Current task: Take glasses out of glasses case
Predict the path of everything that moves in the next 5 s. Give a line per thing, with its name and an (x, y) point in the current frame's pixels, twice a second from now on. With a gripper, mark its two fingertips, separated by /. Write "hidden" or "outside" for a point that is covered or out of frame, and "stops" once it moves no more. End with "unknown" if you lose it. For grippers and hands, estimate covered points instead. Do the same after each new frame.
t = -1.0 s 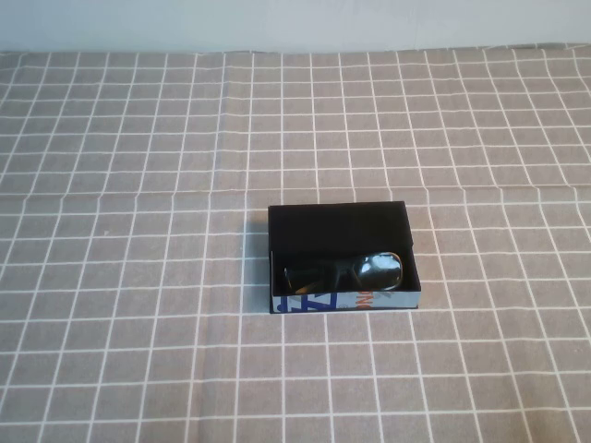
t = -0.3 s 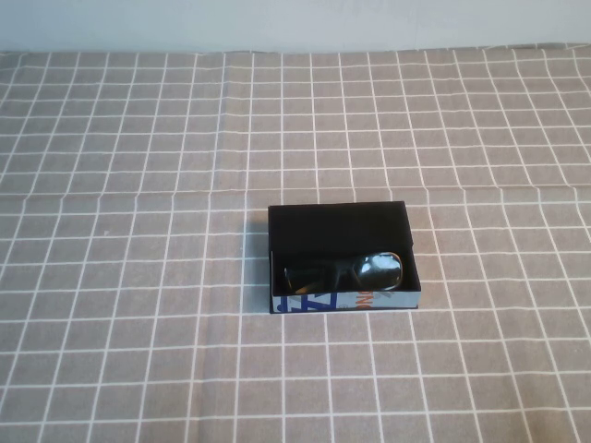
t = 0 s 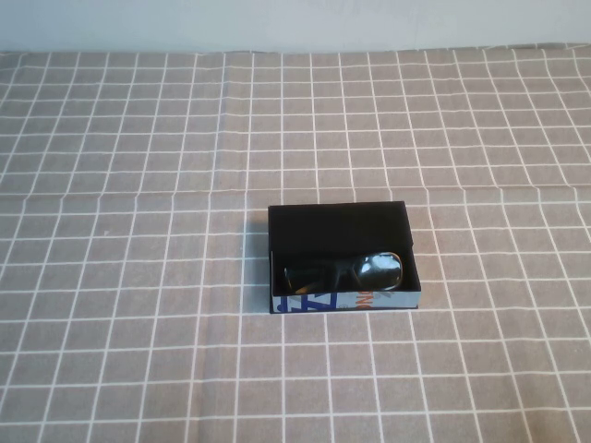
black-framed glasses: (344, 274) (344, 274) (344, 274) (344, 274) (344, 274) (344, 274) (345, 280) (346, 285) (346, 284) (357, 260) (420, 203)
robot's right gripper: outside outside outside outside outside (559, 183)/(559, 183) (390, 249)/(391, 241) (354, 286)/(354, 260) (348, 292)/(349, 268) (346, 272)/(347, 266) (416, 191)/(422, 188)

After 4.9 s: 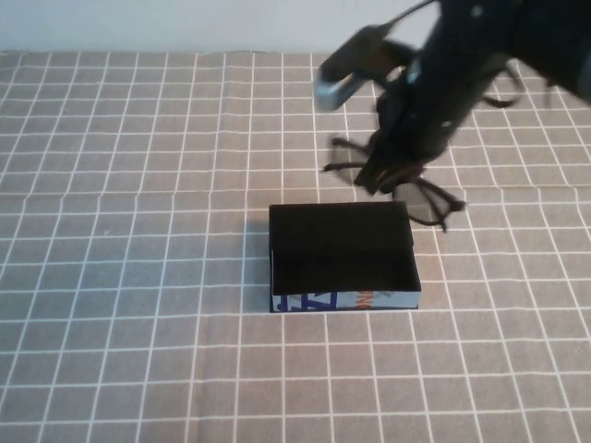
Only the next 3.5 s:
black-framed glasses: (395, 184) (517, 281) (505, 291) (492, 301) stops
robot's right gripper: (386, 190)/(391, 185) (509, 266)/(517, 266) (486, 295)/(499, 296) (495, 213)/(525, 213) outside outside outside outside

